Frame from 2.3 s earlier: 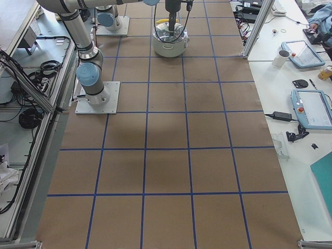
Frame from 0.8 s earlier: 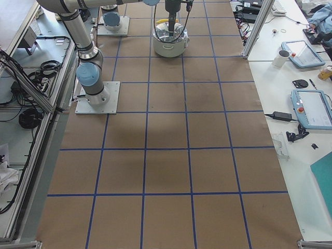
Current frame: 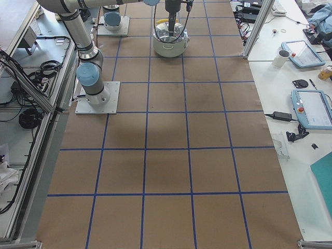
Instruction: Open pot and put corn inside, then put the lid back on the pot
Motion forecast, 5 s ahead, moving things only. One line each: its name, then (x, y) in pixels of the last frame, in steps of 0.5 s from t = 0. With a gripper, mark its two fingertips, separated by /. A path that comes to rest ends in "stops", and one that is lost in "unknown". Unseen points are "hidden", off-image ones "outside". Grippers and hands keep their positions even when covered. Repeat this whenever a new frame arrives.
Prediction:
yellow corn cob: (167, 21) (167, 21) (167, 21) (167, 21) (167, 21) (167, 21) (167, 21) (166, 20) (166, 14) hidden hidden
robot's left gripper: outside/(172, 4) (173, 7)/(171, 11) (171, 13)/(169, 17) (171, 16)/(170, 20) (172, 19)/(171, 23) (173, 20)/(171, 24) (172, 23)/(171, 25) (172, 22)/(171, 23) (169, 13)/(169, 15) (171, 6)/(171, 8) outside/(175, 0)

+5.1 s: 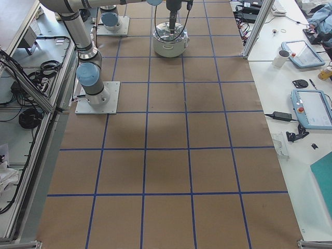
yellow corn cob: hidden hidden hidden hidden hidden hidden hidden hidden (166, 0) (167, 7) (168, 21)
robot's left gripper: outside outside outside outside outside outside outside outside outside (175, 3)/(174, 5) (174, 20)/(173, 22)
robot's right gripper: (174, 23)/(172, 33) (176, 16)/(175, 26) (176, 19)/(175, 27) (175, 22)/(173, 29) (172, 24)/(171, 30) (171, 26)/(170, 30) (171, 26)/(170, 30) (172, 22)/(171, 26) (174, 19)/(173, 24) (172, 20)/(171, 25) (172, 22)/(171, 28)

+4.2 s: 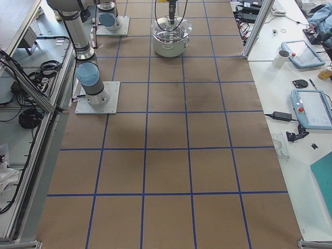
yellow corn cob: (166, 0) (167, 13) (168, 27) (169, 35) (169, 39) stops
robot's left gripper: outside (174, 10)/(173, 12) (174, 26)/(173, 28) (174, 32)/(173, 35) (178, 28)/(175, 35) (177, 15)/(175, 22) outside/(179, 4) outside outside stops

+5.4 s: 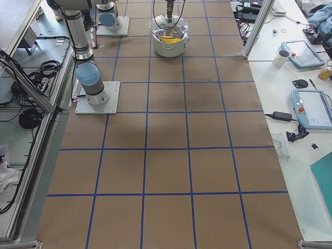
robot's right gripper: (170, 18)/(169, 22) (172, 19)/(171, 23) (173, 20)/(172, 24) (172, 21)/(172, 26) (172, 23)/(171, 27) stops

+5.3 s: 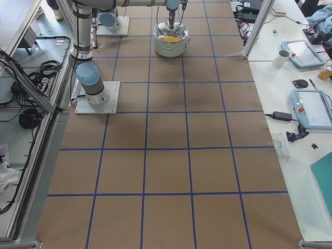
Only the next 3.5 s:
robot's right gripper: (173, 25)/(172, 29) (173, 26)/(172, 30) (174, 21)/(172, 29) (176, 16)/(174, 24) (179, 21)/(178, 30) (178, 25)/(178, 35) stops

